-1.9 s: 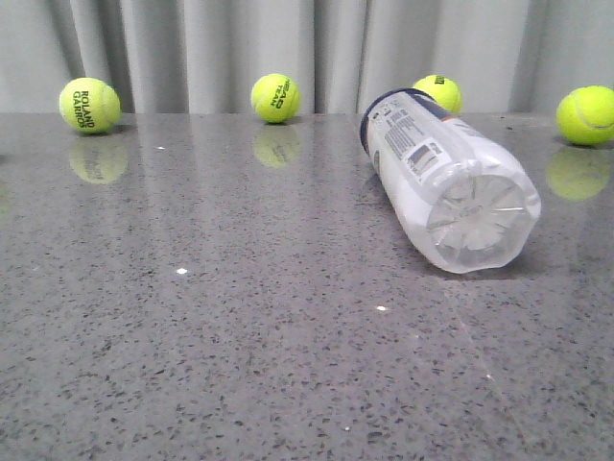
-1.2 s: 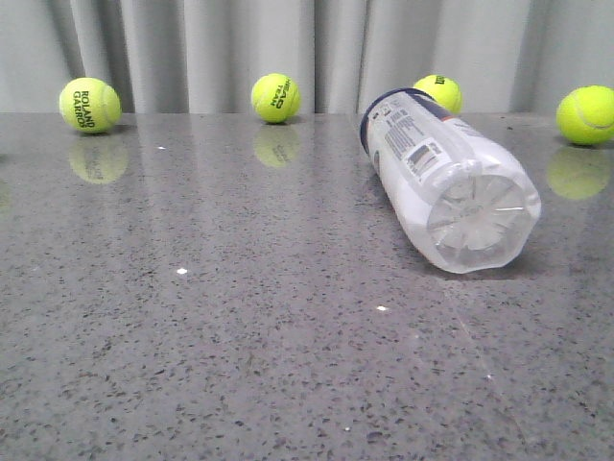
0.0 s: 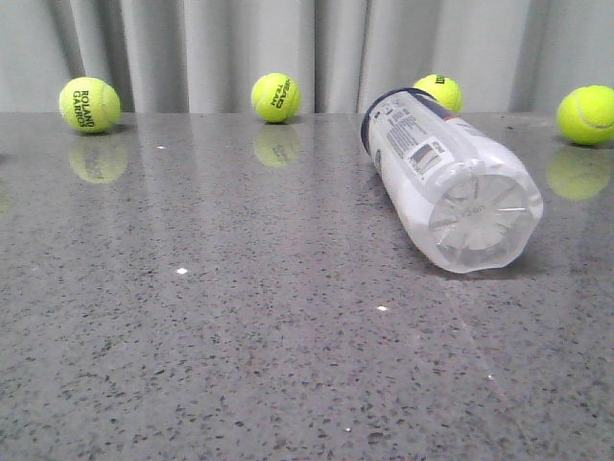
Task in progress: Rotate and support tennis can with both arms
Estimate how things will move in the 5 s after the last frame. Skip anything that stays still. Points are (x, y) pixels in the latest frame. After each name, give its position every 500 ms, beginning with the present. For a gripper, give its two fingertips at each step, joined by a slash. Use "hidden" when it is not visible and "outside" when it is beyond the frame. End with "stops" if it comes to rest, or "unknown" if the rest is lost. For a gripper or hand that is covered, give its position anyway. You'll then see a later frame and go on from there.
white and blue tennis ball can: (444, 175) (444, 175) (444, 175) (444, 175) (444, 175) (444, 175) (444, 175) (444, 175) (447, 175) (452, 175) (435, 157)
robot's right gripper: outside outside outside outside outside outside outside/(458, 38) (397, 48)/(477, 71) (379, 115)/(456, 135) (365, 148)/(439, 166) (365, 136)/(425, 150)

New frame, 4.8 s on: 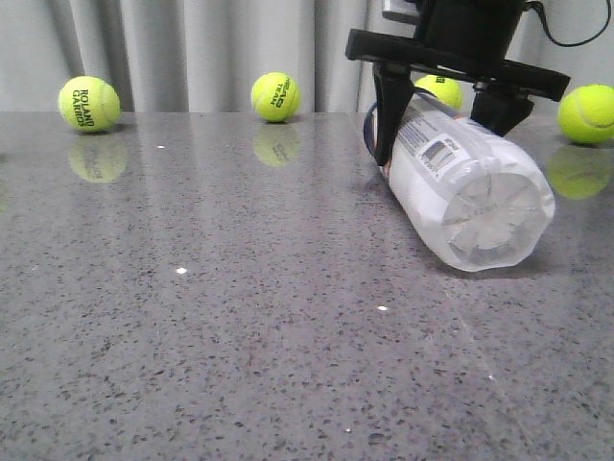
white and blue tennis ball can: (455, 176) (406, 129) (358, 83) (336, 94) (334, 126) (332, 142) (330, 151) stops
robot's right gripper: (371, 149)/(432, 163) (320, 55)/(374, 68) (280, 53)/(299, 39) (280, 115)/(278, 91) (280, 152)/(278, 128) (279, 154)/(277, 126) (279, 154)/(277, 126) (276, 76)/(292, 56) outside (439, 52)/(517, 44) outside

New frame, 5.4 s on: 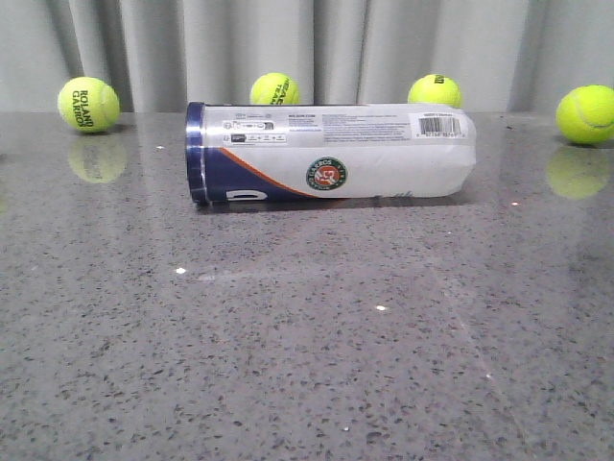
robot's left gripper: outside outside outside outside outside outside (61, 91)/(94, 42) (105, 127)/(132, 82) (131, 125)/(160, 83) (161, 142)/(188, 98) (180, 141)/(204, 96)

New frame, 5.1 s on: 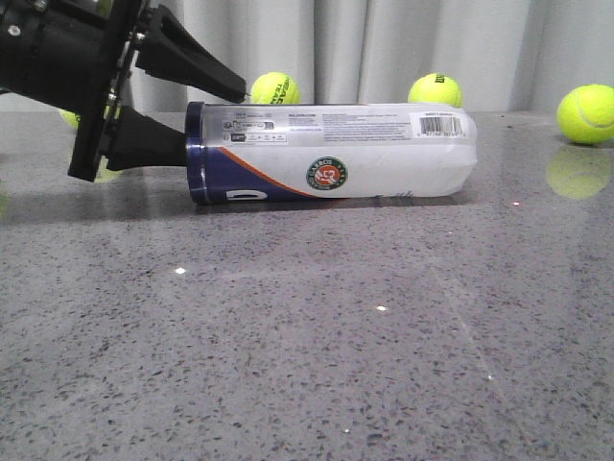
white and blue tennis ball can: (330, 153) (331, 153) (332, 148) (333, 142) (332, 132) (314, 94) (272, 43) (235, 36) (227, 52) (229, 65) (262, 58)
robot's left gripper: (186, 151)/(209, 104) (202, 147)/(224, 100) (216, 147)/(238, 99) (224, 132)/(232, 114) (231, 111)/(233, 105) (232, 39)/(234, 33) outside outside outside outside outside

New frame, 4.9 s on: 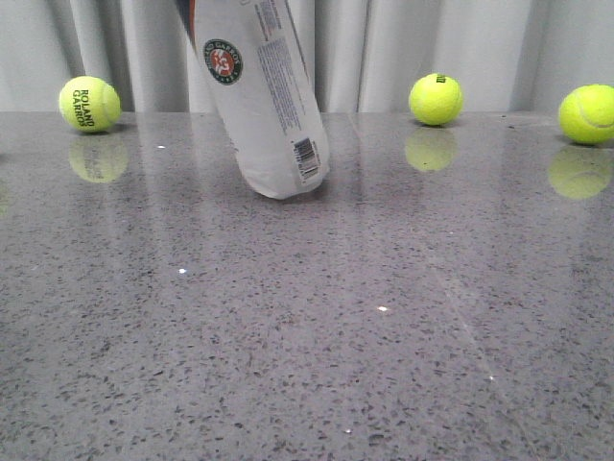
white and blue tennis ball can: (253, 58) (296, 58) stops

